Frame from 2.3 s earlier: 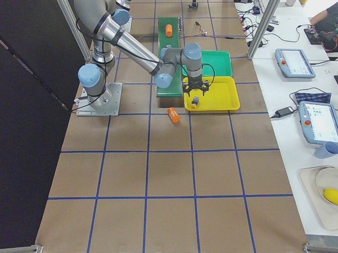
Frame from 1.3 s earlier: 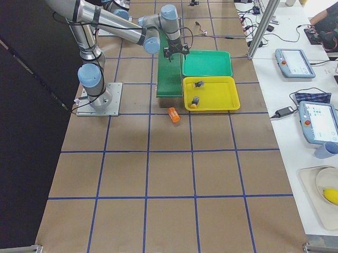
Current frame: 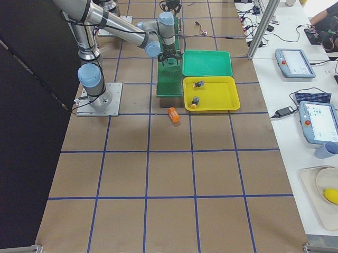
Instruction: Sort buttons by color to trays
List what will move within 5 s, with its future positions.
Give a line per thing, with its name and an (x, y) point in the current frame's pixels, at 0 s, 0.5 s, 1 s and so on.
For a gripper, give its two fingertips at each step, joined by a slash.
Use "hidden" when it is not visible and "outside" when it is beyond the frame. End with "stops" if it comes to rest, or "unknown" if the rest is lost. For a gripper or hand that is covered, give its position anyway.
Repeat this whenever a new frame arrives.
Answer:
green push button: (171, 60) (171, 61) (171, 62) (173, 62) (186, 64) (200, 66) (205, 66) stops
robot's left gripper: (174, 18)/(169, 19) (171, 23)/(166, 22) (174, 21)/(164, 21) (179, 14)/(168, 17) (183, 5)/(175, 10) outside/(180, 5) outside outside stops
robot's right gripper: (163, 65)/(176, 64) (164, 64)/(177, 63) (164, 64)/(175, 63) (169, 65)/(174, 64) (188, 57)/(193, 56) (201, 63)/(208, 62) (199, 60)/(212, 57) (190, 51)/(204, 50) (176, 63)/(190, 61) (175, 66)/(190, 65) (174, 69)/(188, 69)

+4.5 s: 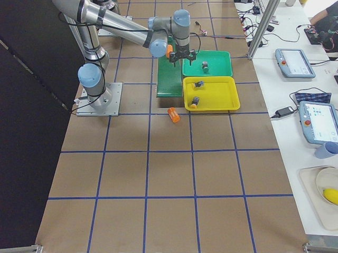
plain orange cylinder: (169, 51) (169, 53) hidden hidden hidden hidden (170, 61) (170, 63) (170, 64) (170, 66) (170, 67)
robot's right gripper: (175, 66)/(190, 65) (174, 69)/(188, 69) (167, 70)/(180, 70) (160, 70)/(173, 70) (159, 69)/(172, 69) (161, 68)/(174, 68) stops

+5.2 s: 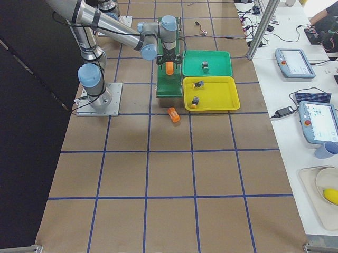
plain orange cylinder: (170, 68) (170, 69) (170, 71) (170, 72) (170, 74) (170, 76) (170, 78) (170, 80) (170, 81) (170, 83) (170, 85)
green push button: hidden hidden hidden hidden hidden (170, 61) (170, 62) (170, 64) (170, 65) (170, 67) (170, 68)

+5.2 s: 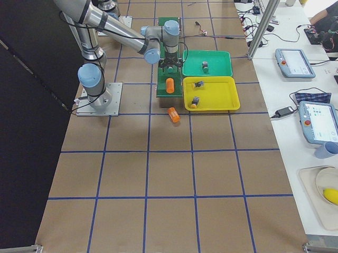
plain orange cylinder: (170, 86) (170, 88) (170, 90) (168, 94) (163, 103) (158, 111) (160, 112) stops
green push button: (170, 69) (171, 70) (172, 71) (177, 70) (188, 67) (198, 65) stops
robot's right gripper: (164, 71)/(177, 71) (164, 71)/(177, 71) (168, 72)/(174, 72) (173, 70)/(178, 69) (191, 59)/(196, 58) (198, 52)/(206, 49) (194, 52)/(207, 48) (187, 47)/(201, 46) (175, 32)/(191, 32) (162, 29)/(178, 30) (164, 32)/(179, 39)

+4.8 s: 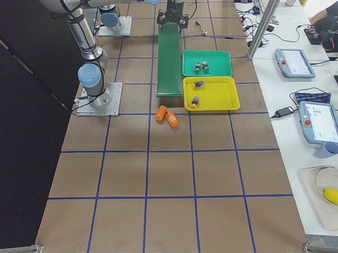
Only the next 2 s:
robot's right gripper: (163, 31)/(179, 34) (167, 32)/(177, 42) (175, 28)/(179, 40) (179, 26)/(180, 37) (177, 29)/(177, 39)

